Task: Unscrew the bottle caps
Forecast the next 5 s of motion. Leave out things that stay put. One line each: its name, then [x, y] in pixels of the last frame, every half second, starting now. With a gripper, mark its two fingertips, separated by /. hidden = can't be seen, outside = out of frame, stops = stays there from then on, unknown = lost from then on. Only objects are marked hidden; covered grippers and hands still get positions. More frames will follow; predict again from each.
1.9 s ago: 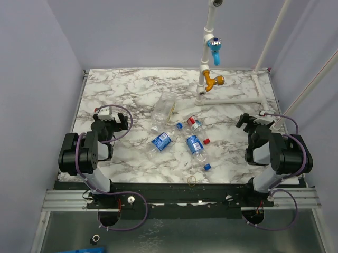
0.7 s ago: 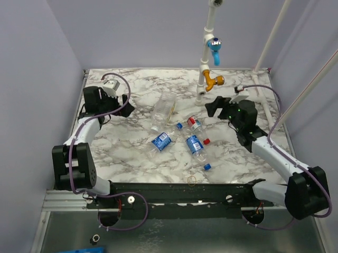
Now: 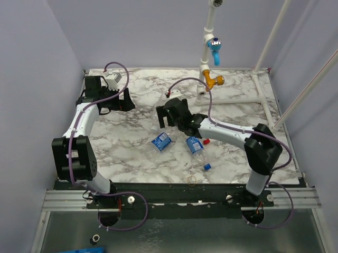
large clear bottle with white cap: [163, 111] [163, 111] [166, 109] [161, 104] [152, 96] [145, 97] [140, 101] [138, 106] [134, 110] [136, 112] [138, 110]
robot's left gripper: [121, 104]/[135, 106] [113, 109]/[128, 109] [113, 109]/[128, 109] [117, 106]/[131, 111] [117, 95]/[124, 116] [131, 101]/[131, 119] [139, 100]/[139, 116] [138, 103]/[137, 120] [140, 104]/[138, 118] [136, 103]/[139, 119] [138, 106]/[147, 121]
robot's right gripper: [161, 119]/[178, 114] [153, 109]/[170, 104] [161, 115]/[177, 110] [158, 117]/[172, 111] [153, 109]/[163, 101] [150, 115]/[158, 107] [144, 120]/[154, 113] [143, 124]/[152, 116] [139, 131]/[147, 121] [141, 117]/[153, 105] [145, 100]/[161, 90]

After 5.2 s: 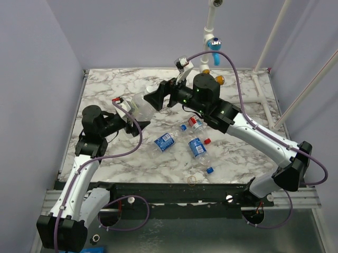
large clear bottle with white cap: [139, 109] [142, 109] [143, 110] [144, 110] [144, 110] [144, 108] [143, 107] [144, 107] [144, 108] [146, 112] [148, 112]
robot's left gripper: [140, 107]/[150, 121] [142, 106]/[152, 119] [143, 104]/[152, 117] [142, 104]/[152, 117] [153, 112]/[157, 127] [154, 114]/[156, 129] [142, 100]/[152, 114] [140, 99]/[151, 112] [141, 100]/[151, 113] [154, 107]/[157, 124] [155, 110]/[156, 126]
robot's right gripper: [145, 95]/[160, 87] [139, 87]/[152, 80] [140, 86]/[148, 82] [138, 85]/[144, 81] [142, 94]/[146, 88] [141, 101]/[150, 83] [141, 74]/[157, 66] [138, 79]/[148, 74] [139, 80]/[144, 78] [149, 91]/[150, 84] [153, 100]/[154, 80]

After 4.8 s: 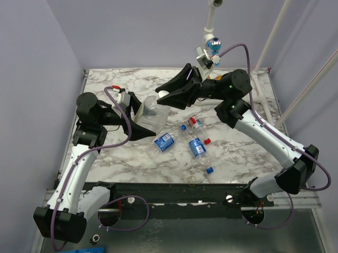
large clear bottle with white cap: [150, 117] [146, 104] [141, 99] [141, 100] [146, 110] [149, 117] [145, 106] [142, 99] [142, 99] [148, 113] [147, 111]
robot's left gripper: [156, 114]/[156, 131] [148, 100]/[156, 114] [138, 92]/[150, 105] [138, 92]/[149, 105] [147, 100]/[155, 114] [157, 114]/[156, 131] [147, 99]/[155, 114] [140, 93]/[151, 107] [141, 95]/[151, 108] [153, 108]/[157, 125] [152, 106]/[157, 122]
robot's right gripper: [157, 101]/[155, 92] [144, 82]/[156, 68] [138, 71]/[155, 65] [139, 72]/[149, 69] [144, 80]/[149, 76] [154, 100]/[154, 90] [144, 74]/[158, 62] [137, 77]/[152, 70] [140, 76]/[147, 73] [142, 94]/[145, 86] [140, 90]/[152, 73]

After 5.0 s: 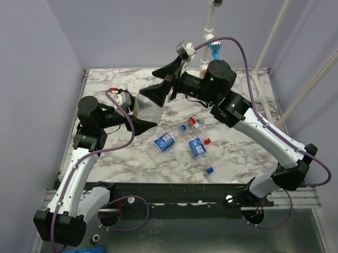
large clear bottle with white cap: [147, 111] [145, 107] [143, 103] [154, 109] [159, 100] [158, 97] stops
robot's left gripper: [151, 105]/[157, 122] [141, 96]/[152, 110] [141, 98]/[152, 112] [136, 105]/[150, 117] [129, 114]/[144, 125] [129, 117]/[144, 128] [132, 118]/[146, 130] [138, 122]/[150, 133] [157, 130]/[167, 140] [160, 129]/[170, 140] [163, 137]/[170, 146]
robot's right gripper: [140, 90]/[152, 73] [137, 81]/[152, 71] [140, 85]/[144, 82] [149, 97]/[155, 93] [151, 87]/[157, 83] [152, 80]/[158, 77] [146, 79]/[162, 72] [151, 81]/[168, 73] [165, 113]/[179, 104] [170, 124]/[182, 113] [177, 126]/[190, 115]

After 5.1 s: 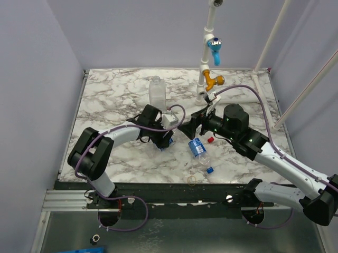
blue-label bottle with blue cap: [164, 141] [164, 141] [165, 114] [164, 106] [163, 103] [164, 110] [166, 114] [166, 112] [162, 103] stops
robot's left gripper: [163, 138]/[169, 146] [163, 140]/[166, 145] [163, 116]/[167, 124] [162, 103]/[167, 112] [163, 102]/[167, 111] [163, 99]/[174, 119] [172, 113]/[177, 127] [172, 110]/[176, 119] [167, 99]/[173, 107] stops
robot's right gripper: [178, 126]/[191, 115] [180, 119]/[194, 110] [184, 99]/[200, 92] [175, 84]/[189, 80] [169, 83]/[174, 82] [167, 92]/[170, 89] [167, 101]/[169, 95] [167, 94]/[174, 81] [164, 79]/[174, 72] [164, 79]/[171, 75] [164, 78]/[169, 75]

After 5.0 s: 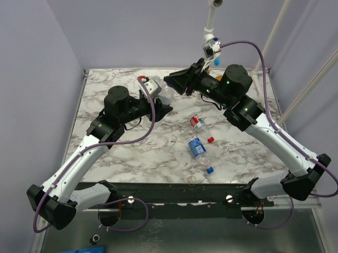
blue-label bottle with blue cap: [162, 104] [161, 104] [167, 112] [169, 120] [163, 105] [160, 99] [163, 105] [168, 122] [164, 105] [159, 97] [160, 99]
robot's left gripper: [167, 100]/[173, 107] [167, 100]/[173, 107] [175, 106]/[179, 114] [180, 120]/[179, 130] [170, 98]/[175, 106] [165, 93]/[171, 101] [169, 99]/[174, 106] [179, 122]/[178, 131] [172, 100]/[176, 107] [163, 92]/[169, 98] [164, 94]/[170, 101]
robot's right gripper: [164, 78]/[169, 75] [164, 78]/[167, 76] [168, 87]/[170, 82] [173, 109]/[171, 91] [166, 73]/[179, 59] [162, 72]/[169, 67] [162, 78]/[165, 74] [170, 105]/[168, 97] [166, 83]/[177, 64] [157, 72]/[167, 64] [159, 74]/[163, 70]

